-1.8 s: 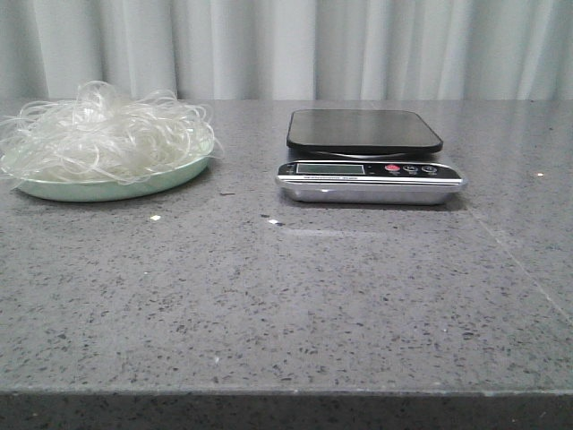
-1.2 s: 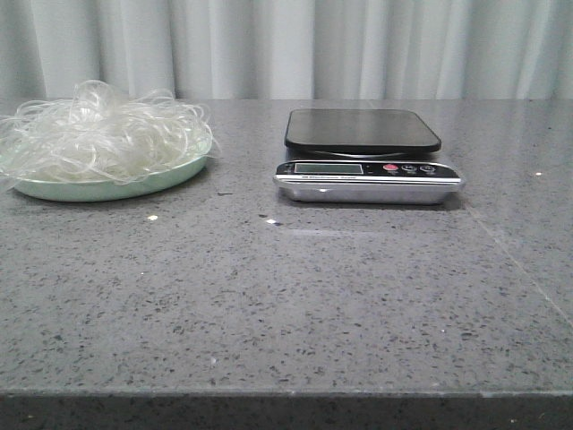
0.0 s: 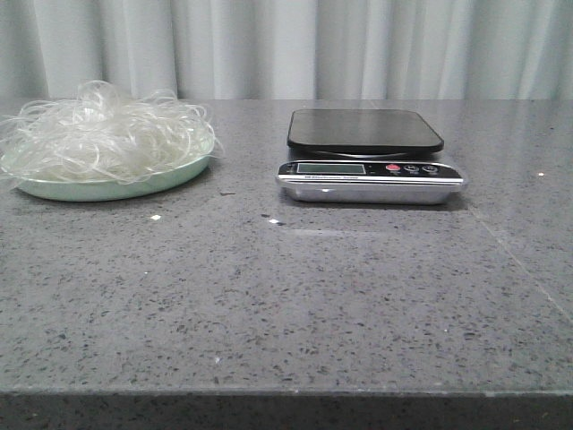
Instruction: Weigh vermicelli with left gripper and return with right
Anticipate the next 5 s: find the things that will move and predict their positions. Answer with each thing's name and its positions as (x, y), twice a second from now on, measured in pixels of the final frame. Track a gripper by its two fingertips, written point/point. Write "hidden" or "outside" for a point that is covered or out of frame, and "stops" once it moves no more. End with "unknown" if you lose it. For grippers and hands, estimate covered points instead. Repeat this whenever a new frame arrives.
white vermicelli bundle: (107, 140) (107, 140) (107, 140) (107, 142) (158, 134) (243, 117) (329, 100) (347, 98) stops
left gripper: outside outside (46, 51)/(124, 46) (54, 95)/(136, 98) (115, 111)/(188, 120) (209, 88)/(264, 96) (303, 66)/(340, 73) (326, 48)/(373, 47) outside outside outside

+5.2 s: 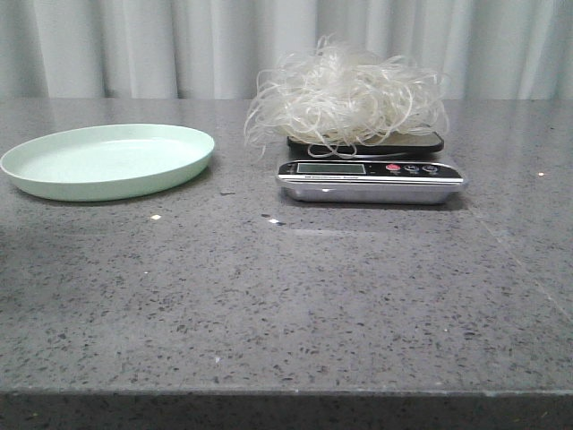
white vermicelli bundle: (347, 99) (347, 99) (347, 99) (347, 99) (347, 99) (347, 99) (347, 101) (343, 97) (284, 66) (126, 38) (116, 81)
right gripper: outside outside outside outside outside outside outside (310, 77)/(359, 69) (305, 43)/(342, 34) outside outside

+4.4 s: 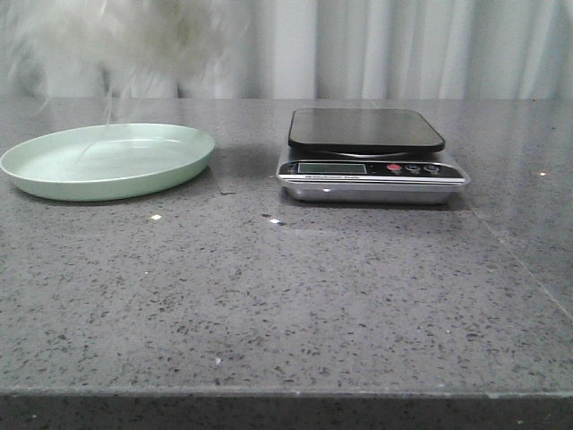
white vermicelli bundle: (128, 29) (118, 72) (108, 116) (102, 142) stops

